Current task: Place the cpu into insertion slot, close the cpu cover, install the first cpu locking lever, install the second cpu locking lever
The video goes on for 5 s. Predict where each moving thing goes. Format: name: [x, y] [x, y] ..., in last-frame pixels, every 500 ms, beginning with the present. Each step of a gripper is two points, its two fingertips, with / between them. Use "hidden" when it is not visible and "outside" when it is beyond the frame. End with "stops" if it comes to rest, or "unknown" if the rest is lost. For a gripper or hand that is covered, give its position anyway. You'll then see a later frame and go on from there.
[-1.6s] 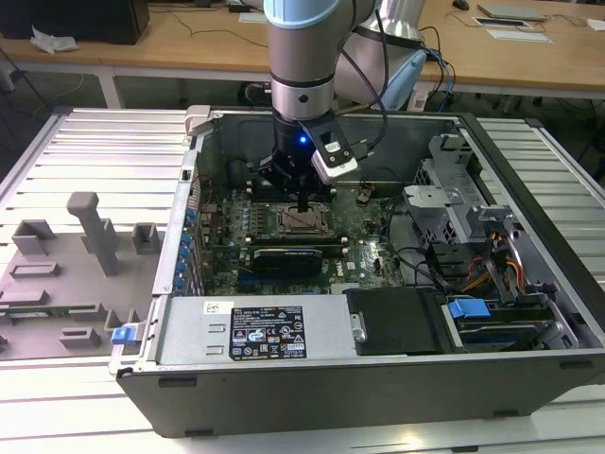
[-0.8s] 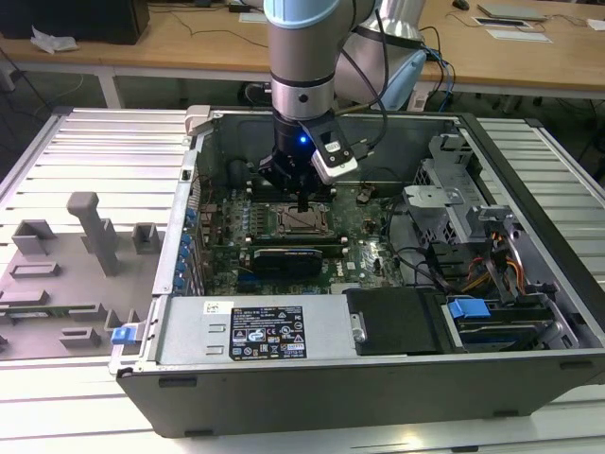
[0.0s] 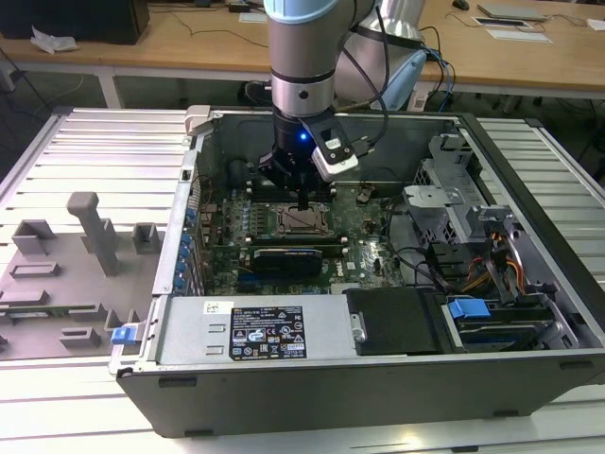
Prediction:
metal CPU locking lever: [285, 201] [285, 201] [285, 201] [285, 201] [285, 201] [285, 203] [285, 204] [285, 206] [285, 209] [284, 212] [283, 215]
gripper: [304, 209]/[303, 209] [304, 203]/[304, 203] [304, 203]/[304, 203] [305, 205]/[304, 205] [305, 208]/[305, 208] [306, 214]/[306, 214] [306, 218]/[306, 218] [301, 218]/[300, 218] [298, 224]/[297, 224] [293, 224]/[293, 224] [289, 227]/[288, 227]

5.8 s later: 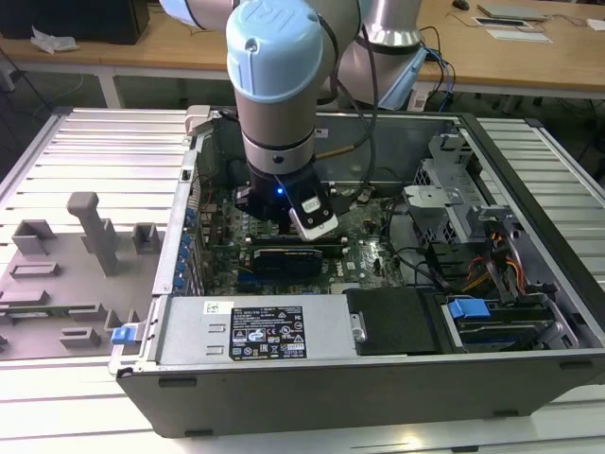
gripper: [286, 231]/[285, 231] [284, 232]/[284, 232] [281, 234]/[281, 235] [279, 234]/[279, 234] [278, 233]/[278, 233] [277, 233]/[277, 233] [277, 234]/[277, 234] [277, 229]/[277, 229] [279, 231]/[278, 231] [284, 232]/[283, 232] [302, 233]/[301, 233]

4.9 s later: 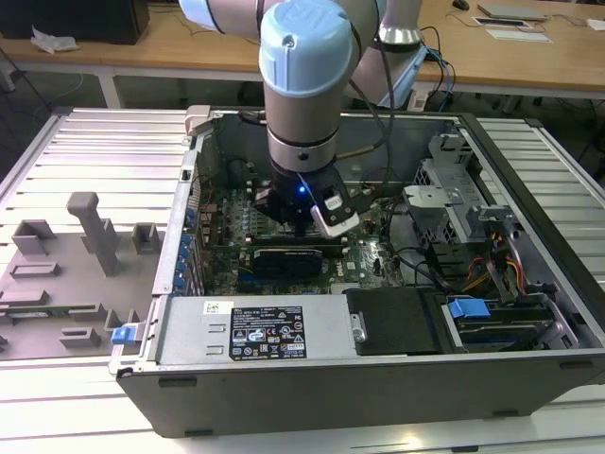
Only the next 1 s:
gripper: [300, 233]/[299, 233] [302, 224]/[302, 224] [302, 209]/[302, 209]

